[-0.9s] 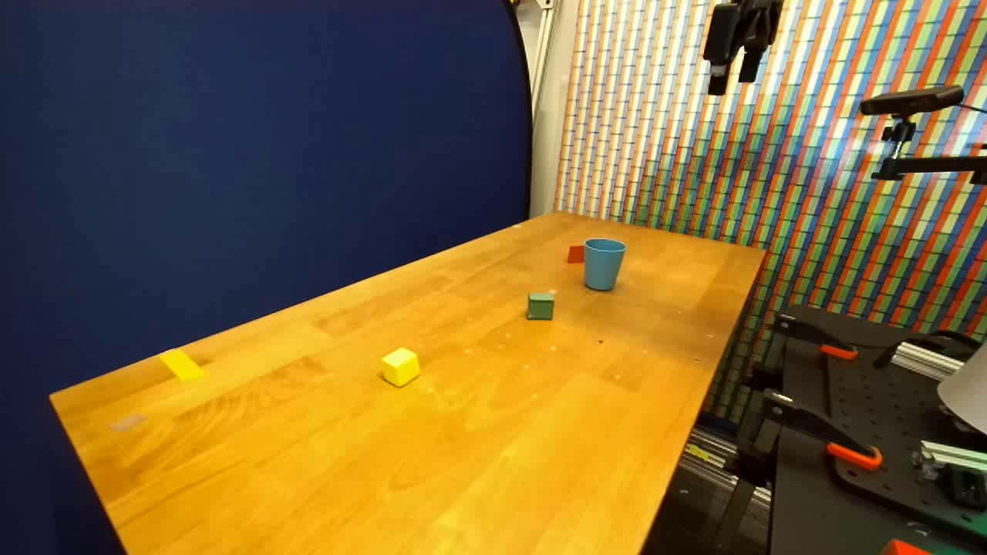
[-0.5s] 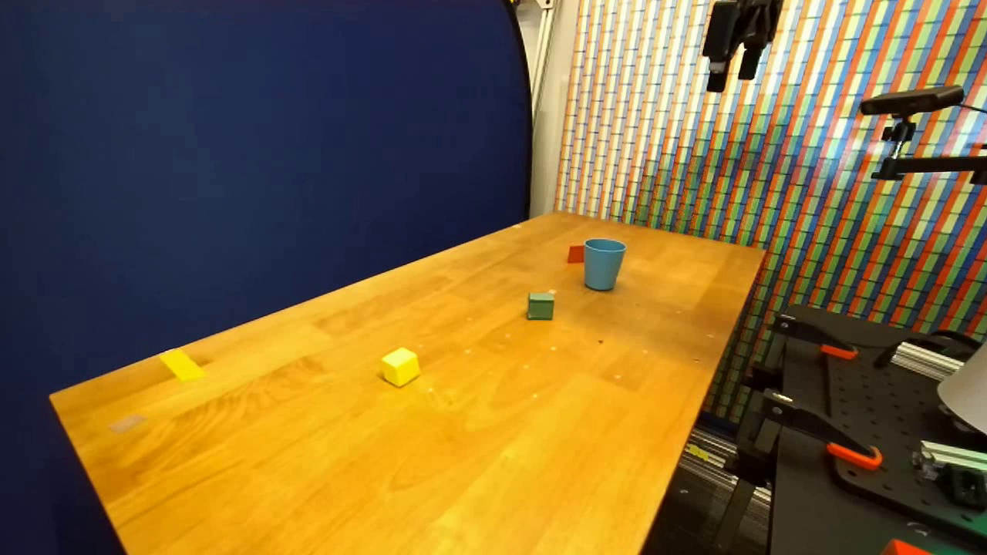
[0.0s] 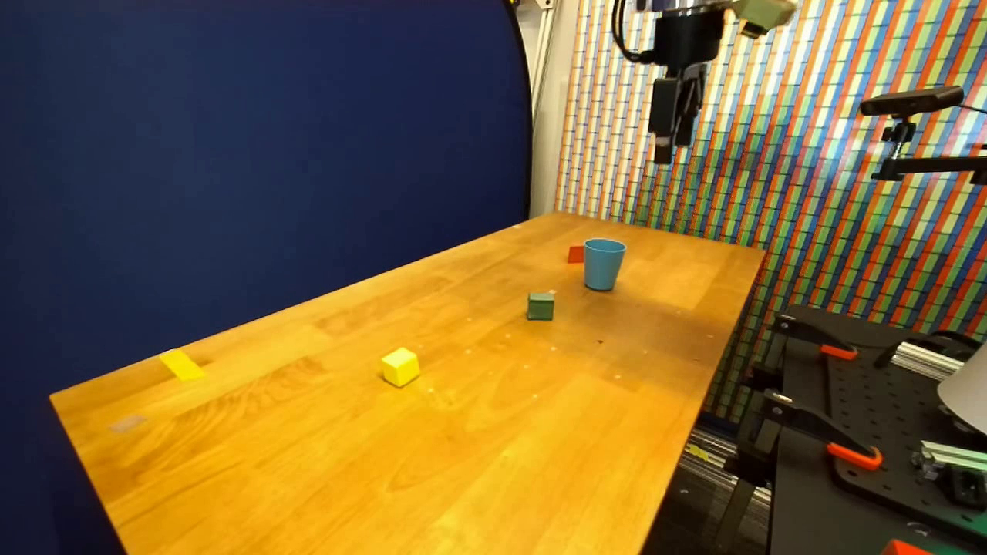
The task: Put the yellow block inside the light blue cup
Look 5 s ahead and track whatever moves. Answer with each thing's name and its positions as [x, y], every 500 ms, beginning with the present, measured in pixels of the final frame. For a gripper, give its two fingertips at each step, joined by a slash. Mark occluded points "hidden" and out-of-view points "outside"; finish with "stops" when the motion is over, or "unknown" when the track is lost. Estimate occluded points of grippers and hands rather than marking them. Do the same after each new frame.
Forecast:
yellow block: [401, 367] [401, 367] [401, 367] [401, 367] [401, 367] [404, 362] [456, 306] [527, 241] [590, 207] [612, 219] hidden
gripper: [683, 143]/[664, 161] [585, 251]/[582, 279] [496, 331]/[497, 366] [443, 357]/[445, 393] [413, 357]/[415, 394] [404, 361]/[405, 384] [456, 310]/[454, 326] [536, 233]/[528, 245] [598, 205]/[587, 214] [621, 223]/[610, 234] [629, 221]/[608, 240]

